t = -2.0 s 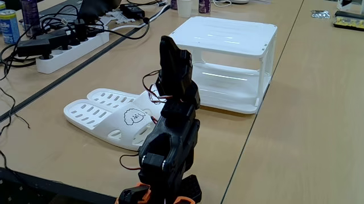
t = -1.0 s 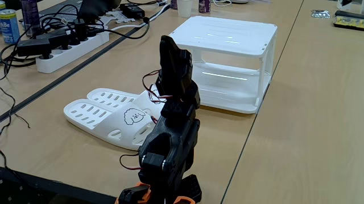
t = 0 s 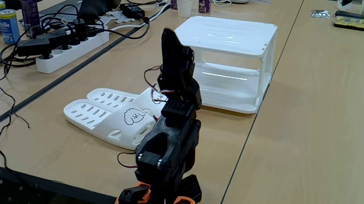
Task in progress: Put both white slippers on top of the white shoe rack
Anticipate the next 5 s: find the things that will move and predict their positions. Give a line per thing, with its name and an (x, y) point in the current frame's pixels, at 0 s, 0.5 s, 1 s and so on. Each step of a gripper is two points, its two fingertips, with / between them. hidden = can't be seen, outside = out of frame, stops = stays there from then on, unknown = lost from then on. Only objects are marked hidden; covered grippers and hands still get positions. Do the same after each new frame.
white slipper with dog print: (116, 125) (116, 125) (116, 125) (116, 125) (116, 125) (116, 125) (108, 125) (100, 125) (93, 125) stops
gripper: (169, 27)/(169, 26) outside outside (292, 75)/(291, 76) (239, 90)/(239, 91) (195, 104)/(194, 105) (166, 120)/(165, 121) (143, 124)/(143, 125) (132, 111)/(132, 111) (130, 112)/(131, 117) (126, 120)/(127, 125)

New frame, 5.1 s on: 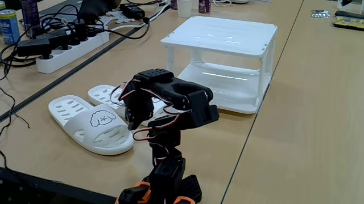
gripper: (126, 119)/(127, 124) (112, 112)/(114, 119) (105, 96)/(106, 104) (100, 84)/(102, 92) (101, 98)/(102, 106) (103, 103)/(104, 117) (114, 106)/(115, 121) (121, 124)/(124, 137) (113, 114)/(117, 128) (112, 118)/(116, 132) (104, 105)/(106, 120)

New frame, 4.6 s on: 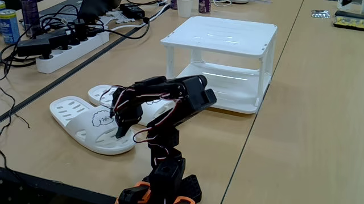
white slipper with dog print: (93, 125) (87, 124) (81, 123) (82, 126) (82, 125) (79, 110) (89, 75) (108, 30) (152, 12) (182, 9) (197, 13)
gripper: (111, 118)/(114, 131) (102, 102)/(104, 117) (86, 110)/(89, 122) (90, 117)/(94, 132) (88, 114)/(90, 129) (89, 111)/(89, 113) (91, 66)/(91, 67) (123, 18)/(122, 19) outside outside (195, 4)/(195, 5)

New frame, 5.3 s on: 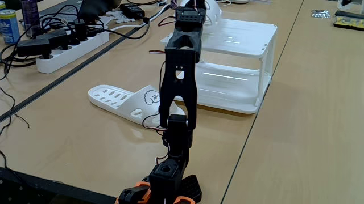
white slipper with dog print: (200, 16) (200, 18) (197, 25) stops
white slipper with dog print: (137, 106) (137, 106) (137, 106) (137, 106) (137, 106) (137, 106) (137, 106) (133, 106) (128, 106) (123, 106) (123, 106)
gripper: (200, 5)/(199, 6) (200, 5)/(197, 15) (199, 14)/(195, 27) (204, 14)/(200, 28) (220, 85)/(215, 96) (188, 82)/(186, 89) (167, 86)/(165, 94) (181, 96)/(179, 103) (151, 100)/(150, 108) (127, 97)/(127, 105) (128, 97)/(128, 109)

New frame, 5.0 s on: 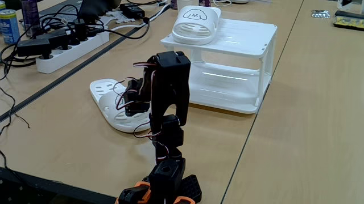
white slipper with dog print: (123, 106) (123, 97) (139, 59) (155, 21) (210, 4) (241, 14) (249, 20) (242, 24) (241, 30) stops
gripper: (128, 97)/(128, 109) (128, 90)/(128, 92) (125, 42)/(125, 44) (136, 5)/(136, 7) outside outside/(247, 0) (251, 10)/(250, 12) (241, 13)/(241, 15) (242, 22)/(239, 28) (244, 20)/(239, 33) (255, 27)/(255, 28)

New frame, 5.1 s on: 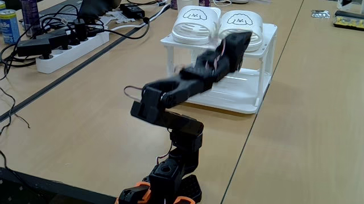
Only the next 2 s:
gripper: (249, 36)/(249, 37) (209, 8)/(209, 9) (171, 27)/(171, 26) (166, 36)/(167, 36) (166, 36)/(167, 36)

